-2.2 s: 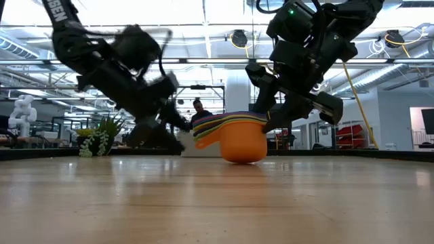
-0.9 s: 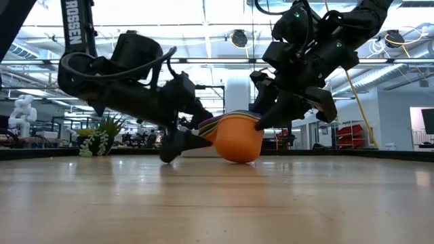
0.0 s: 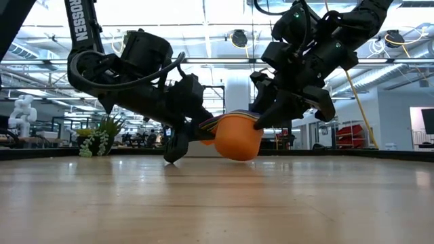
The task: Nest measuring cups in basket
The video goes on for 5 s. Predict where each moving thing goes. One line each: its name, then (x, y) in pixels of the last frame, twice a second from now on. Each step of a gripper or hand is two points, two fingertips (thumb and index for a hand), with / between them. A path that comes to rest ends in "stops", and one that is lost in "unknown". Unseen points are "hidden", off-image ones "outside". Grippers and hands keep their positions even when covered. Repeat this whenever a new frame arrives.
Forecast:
stack of nested colorful measuring cups: (235, 135) (235, 134) (220, 133) (218, 126) (216, 118) (217, 116) (219, 119) (225, 119) (236, 115) (238, 117) (237, 121)
white plastic basket: (214, 142) (214, 142) (214, 142) (214, 142) (214, 142) (216, 142) (227, 142) (233, 142) (233, 142) (231, 142) (229, 142)
robot's left gripper: (212, 137)/(210, 151) (212, 140)/(211, 146) (204, 121)/(203, 126) (204, 92)/(204, 97) (201, 80)/(202, 85) (203, 105)/(203, 109) (209, 111)/(208, 115) (217, 101)/(216, 106) (221, 102)/(221, 106) (225, 108)/(225, 112) (223, 107)/(222, 112)
robot's right gripper: (256, 125)/(249, 120) (255, 124)/(248, 119) (261, 90)/(256, 88) (287, 55)/(285, 58) (290, 54)/(287, 57) (290, 55)/(287, 58) (291, 56)/(288, 59) (293, 58)/(289, 61) stops

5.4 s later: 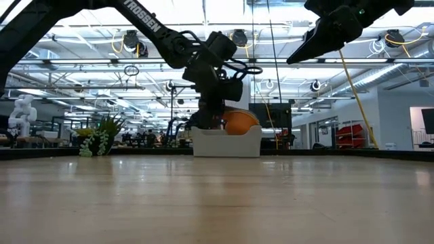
stack of nested colorful measuring cups: (237, 124) (235, 127) (235, 129) (233, 134) (233, 136) stops
robot's left gripper: (222, 108)/(222, 113) (220, 115)/(219, 120) (220, 119)/(220, 123) (220, 123)/(220, 128) (223, 125)/(222, 130) (223, 122)/(222, 131) (219, 119)/(219, 127) (214, 118)/(215, 125) (218, 119)/(218, 127) (220, 121)/(220, 129) (226, 120)/(227, 128)
robot's right gripper: (293, 59)/(289, 61) (294, 60)/(290, 62) (294, 60)/(290, 62) (294, 61)/(290, 63) (294, 60)/(290, 63) (295, 61)/(291, 63) (295, 62)/(291, 63) (296, 62)/(291, 64) (296, 62)/(291, 64) (296, 62)/(291, 64) (274, 70)/(276, 70)

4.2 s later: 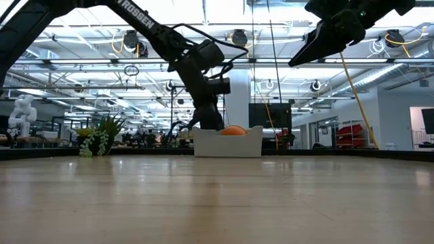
robot's left gripper: (219, 120)/(219, 129) (221, 122)/(221, 129) (223, 120)/(225, 127) (220, 117)/(223, 123) (218, 115)/(220, 120) (214, 106)/(216, 107) (221, 108)/(222, 110) (225, 104)/(227, 108) stops
robot's right gripper: (296, 62)/(291, 64) (291, 59)/(288, 61) (267, 86)/(271, 84) (258, 102)/(264, 101) (248, 113)/(252, 112) (241, 118)/(245, 117) (255, 112)/(259, 111) (268, 99)/(272, 99) (266, 92)/(271, 93) stops

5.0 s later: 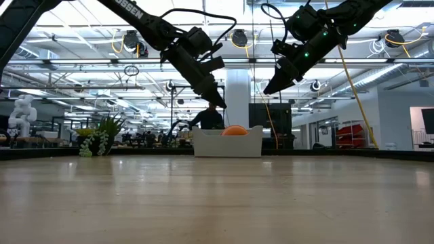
human hand: outside outside outside outside outside outside (0, 15)/(96, 53) (0, 53)/(108, 92) (0, 86)/(116, 123) (3, 112)/(117, 146) (4, 129)/(98, 190)
robot's left gripper: (224, 105)/(225, 107) (226, 103)/(228, 107) (219, 119)/(221, 124) (222, 97)/(222, 100) (219, 114)/(220, 119) (216, 130)/(217, 136) (214, 131)/(216, 136) (216, 138)/(218, 145) (218, 139)/(220, 143) (218, 139)/(219, 143) (215, 146)/(217, 149)

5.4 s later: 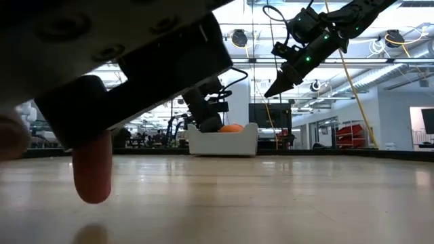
human hand: (20, 141)/(94, 200) (10, 55)/(107, 101) (3, 3)/(115, 41) outside outside outside outside (0, 0)/(60, 27) outside (0, 9)/(74, 48) (0, 52)/(121, 95)
robot's left gripper: (218, 145)/(220, 148) (215, 135)/(217, 138) (212, 127)/(214, 131) (198, 135)/(198, 138) (204, 131)/(206, 133) (208, 130)/(211, 133) (199, 125)/(202, 130) (214, 132)/(218, 137) (214, 130)/(217, 135) (214, 133)/(215, 137) (218, 138)/(220, 146)
robot's right gripper: (266, 95)/(269, 93) (267, 95)/(269, 93) (264, 93)/(267, 90) (264, 93)/(267, 90) (265, 94)/(269, 93) (267, 96)/(269, 96) (265, 84)/(267, 85) (267, 86)/(268, 86) stops

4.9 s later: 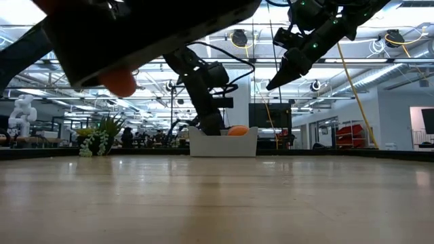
stack of nested colorful measuring cups: (234, 138) (234, 138) (233, 138) (229, 138) (223, 138) (220, 138) (221, 131) (222, 131) (224, 129) (220, 117) (204, 102)
white plastic basket: (223, 142) (223, 142) (222, 142) (219, 142) (214, 142) stops
human hand: (0, 47)/(125, 93) (0, 69)/(108, 105) (0, 84)/(94, 117) (0, 104)/(72, 141) (0, 132)/(44, 171) (0, 87)/(29, 118) outside outside outside outside outside
robot's left gripper: (220, 138)/(221, 145) (216, 138)/(219, 144) (213, 139)/(216, 145) (209, 146)/(210, 151) (210, 147)/(210, 150) (210, 146)/(210, 148) (206, 125)/(205, 128) (207, 120)/(207, 125) (212, 116)/(211, 121) (205, 102)/(204, 107) (197, 109)/(197, 114)
robot's right gripper: (269, 88)/(269, 88) (269, 88)/(269, 88) (269, 88)/(269, 88) (269, 88)/(269, 88) (269, 88)/(269, 88) (269, 88)/(269, 88) (269, 88)/(269, 88) (269, 88)/(269, 88) (269, 88)/(269, 88) (262, 86)/(264, 86) (250, 106)/(255, 105)

